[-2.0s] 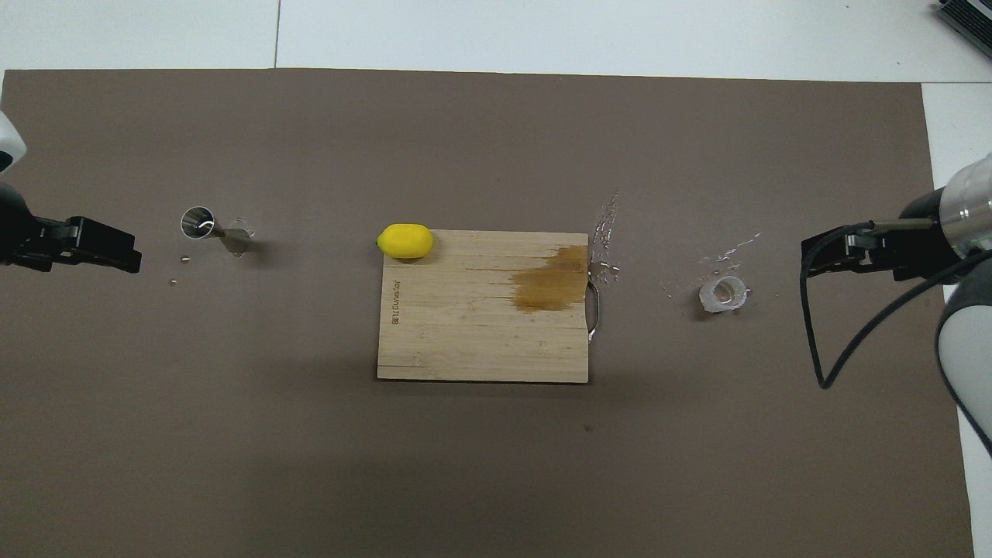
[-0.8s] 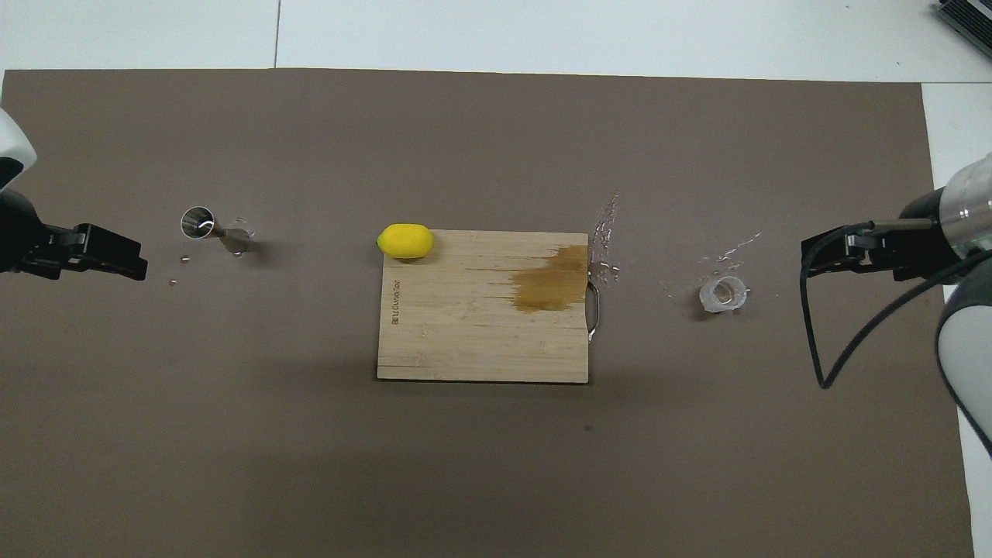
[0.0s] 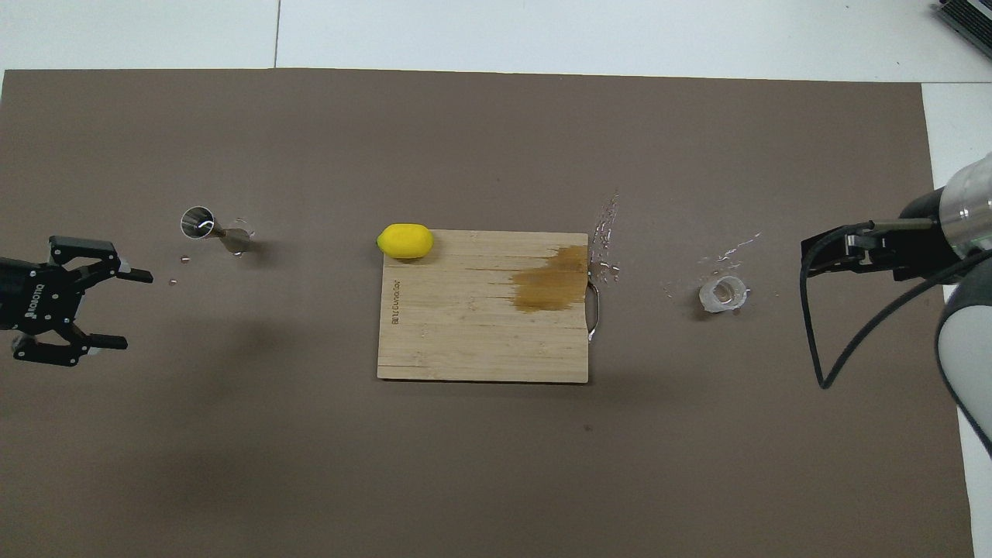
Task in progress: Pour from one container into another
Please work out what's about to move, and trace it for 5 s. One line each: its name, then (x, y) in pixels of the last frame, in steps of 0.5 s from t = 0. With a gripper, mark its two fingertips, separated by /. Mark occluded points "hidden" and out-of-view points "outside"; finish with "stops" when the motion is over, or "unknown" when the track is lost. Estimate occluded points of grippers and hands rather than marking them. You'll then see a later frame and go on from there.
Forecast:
steel jigger: (215, 231) (215, 231) (215, 231) (215, 231) (215, 231) (215, 231) (215, 230) (240, 221) (342, 215) (472, 256) (545, 268)
robot's left gripper: (146, 280)/(120, 340) (139, 232)/(164, 292) (137, 217)/(176, 256) (173, 209)/(213, 242) (177, 206)/(214, 234) (181, 205)/(214, 230) (192, 207)/(215, 225) (214, 199)/(236, 219) (329, 189)/(346, 218) (468, 231)/(485, 262) (546, 246)/(560, 277)
robot's right gripper: (894, 270)/(808, 267) (894, 270)/(808, 267) (894, 270)/(808, 267) (894, 277)/(808, 274) (889, 275)/(807, 272) (892, 275)/(806, 272) (893, 269)/(807, 263) (894, 269)/(808, 263) (892, 268)/(806, 252) (844, 296)/(784, 245) (799, 313)/(777, 248)

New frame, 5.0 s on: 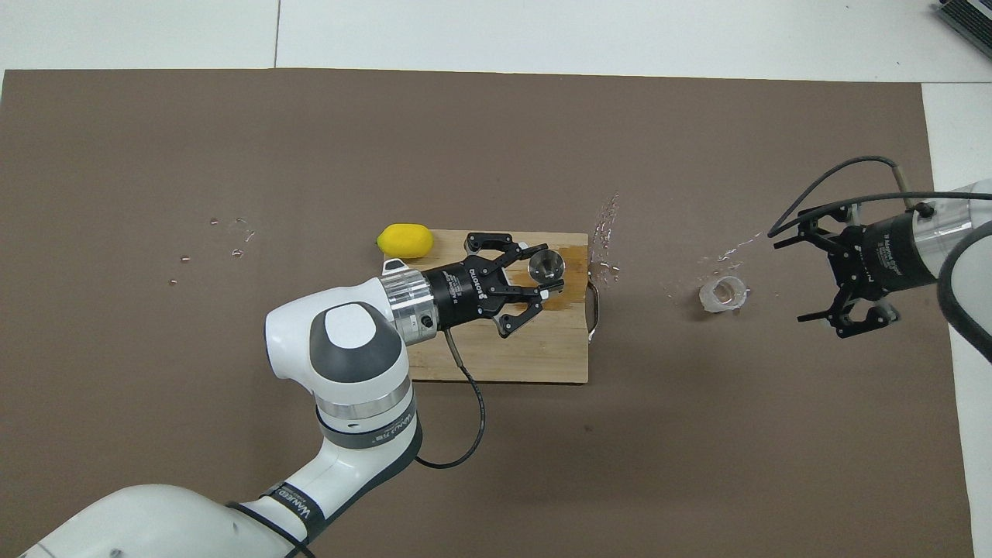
small clear glass: (722, 295) (722, 295) (722, 295) (722, 295) (722, 295) (722, 295) (723, 293) (716, 284) (668, 263) (620, 253) (584, 253)
robot's left gripper: (545, 246)/(560, 276) (542, 247)/(556, 276) (536, 249)/(551, 277) (533, 248)/(561, 301) (541, 235)/(571, 290) (437, 141)/(466, 208) (286, 60)/(320, 137) (184, 48)/(220, 128) (237, 130)/(217, 194) (201, 196)/(143, 232) (169, 250)/(90, 249)
robot's right gripper: (801, 313)/(779, 248) (767, 320)/(759, 261) (745, 326)/(743, 271) (736, 330)/(736, 278) (726, 319)/(729, 270) (711, 314)/(715, 266) (709, 305)/(712, 277) (699, 298)/(701, 269) (657, 278)/(659, 248) (614, 273)/(615, 241) (582, 274)/(582, 241)

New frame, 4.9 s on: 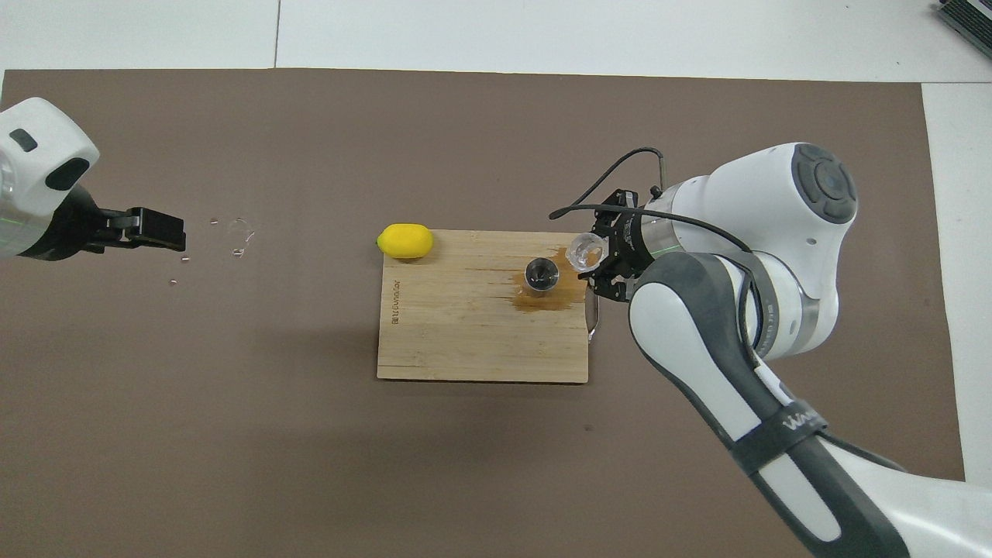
small clear glass: (586, 253) (575, 253) (566, 259) (561, 263) (561, 263) (564, 259) (617, 239) (673, 237) (733, 265) (760, 281) (763, 285)
robot's left gripper: (176, 241)/(100, 244) (128, 265)/(41, 260) (124, 262)/(38, 258) (108, 263)/(21, 261) (109, 265)/(21, 262) (107, 265)/(19, 263) (114, 265)/(26, 262) stops
robot's right gripper: (584, 274)/(584, 241) (579, 270)/(578, 237) (576, 273)/(570, 241) (577, 275)/(567, 244) (574, 276)/(566, 244) (566, 275)/(565, 242) (601, 256)/(604, 223) (680, 263)/(682, 233) (726, 285)/(725, 256) (750, 297)/(748, 268) (768, 295)/(764, 240)

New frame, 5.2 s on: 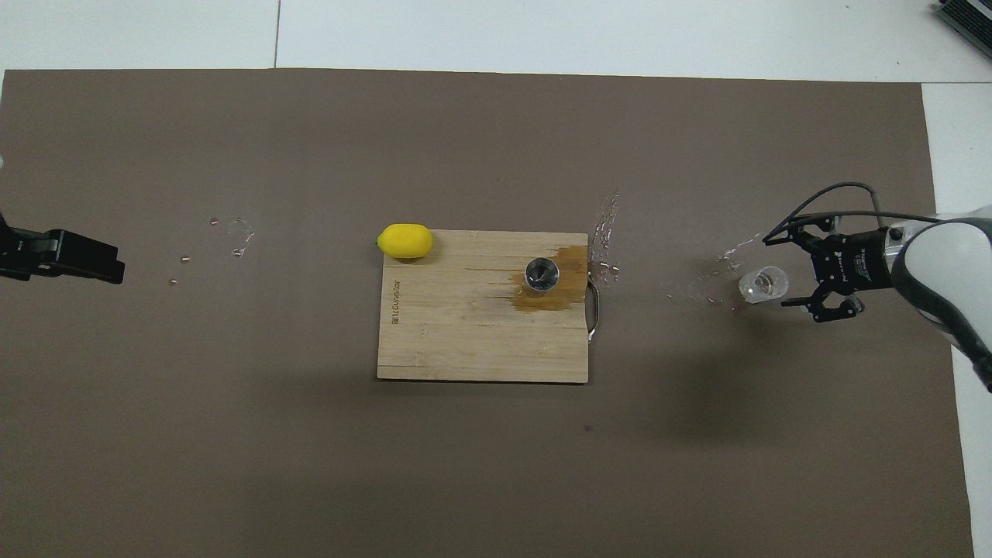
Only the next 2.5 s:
robot's right gripper: (783, 298)/(769, 243) (764, 292)/(715, 264) (812, 273)/(741, 259) (887, 264)/(800, 250) (880, 274)/(794, 269) (881, 275)/(795, 268)

